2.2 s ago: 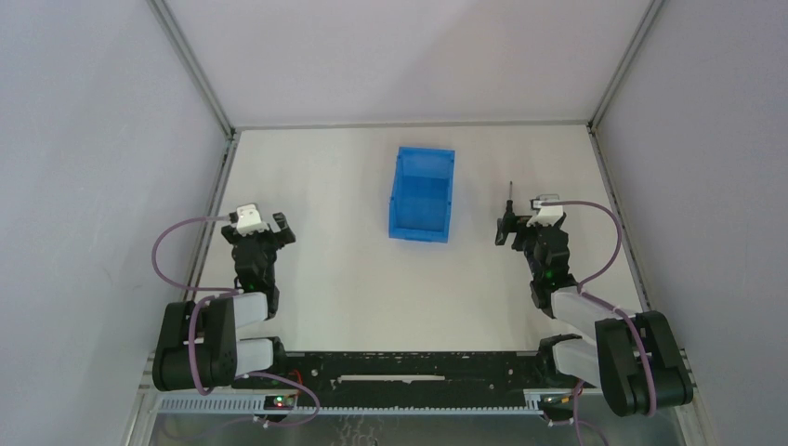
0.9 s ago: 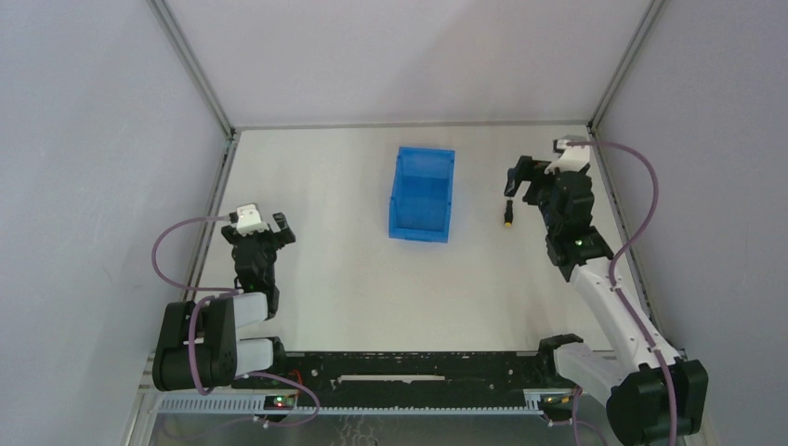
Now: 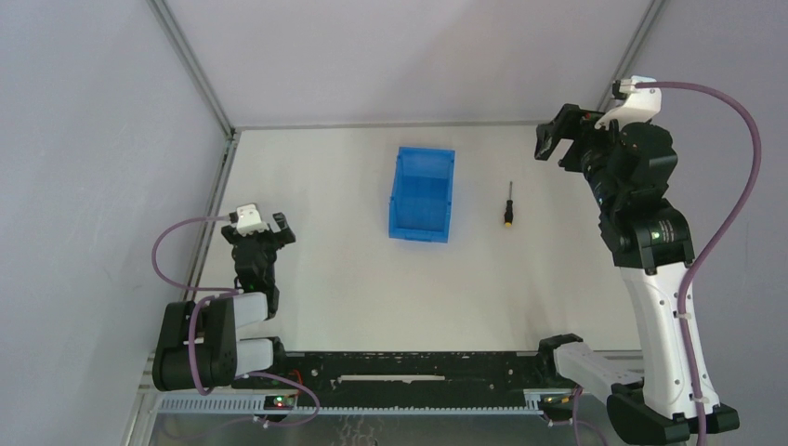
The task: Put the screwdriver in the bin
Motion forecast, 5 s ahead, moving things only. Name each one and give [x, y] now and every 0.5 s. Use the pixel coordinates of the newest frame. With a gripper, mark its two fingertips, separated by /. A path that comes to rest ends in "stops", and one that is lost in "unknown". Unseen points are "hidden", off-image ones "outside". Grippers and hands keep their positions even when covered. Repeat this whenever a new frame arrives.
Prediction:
black and yellow screwdriver: [508, 205] [508, 205] [508, 205] [508, 205] [508, 204] [508, 202] [508, 201] [517, 171] [521, 143] [502, 138] [449, 141]
right gripper: [540, 156]/[566, 168] [530, 156]/[555, 166] [515, 160]/[539, 166] [500, 181]/[520, 184] [494, 195]/[511, 196] [499, 202]/[512, 204] [503, 210]/[512, 211] [512, 185]/[521, 186] [515, 162]/[525, 163] [496, 157]/[506, 159] [444, 158]/[453, 160]

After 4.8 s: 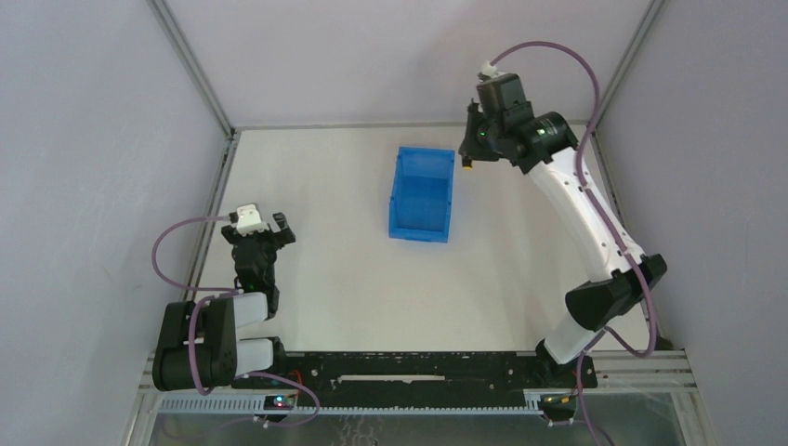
black and yellow screwdriver: [469, 138] [424, 145] [420, 171] [417, 198] [415, 202] stops
right gripper: [463, 155]/[473, 158] [419, 163]/[428, 164] [415, 183]/[425, 184] [411, 206]/[421, 206] [406, 208]/[420, 208] [401, 209]/[420, 210] [396, 195]/[416, 195] [390, 175]/[414, 175] [397, 153]/[421, 153] [426, 156]/[449, 155] [485, 157]/[509, 157]

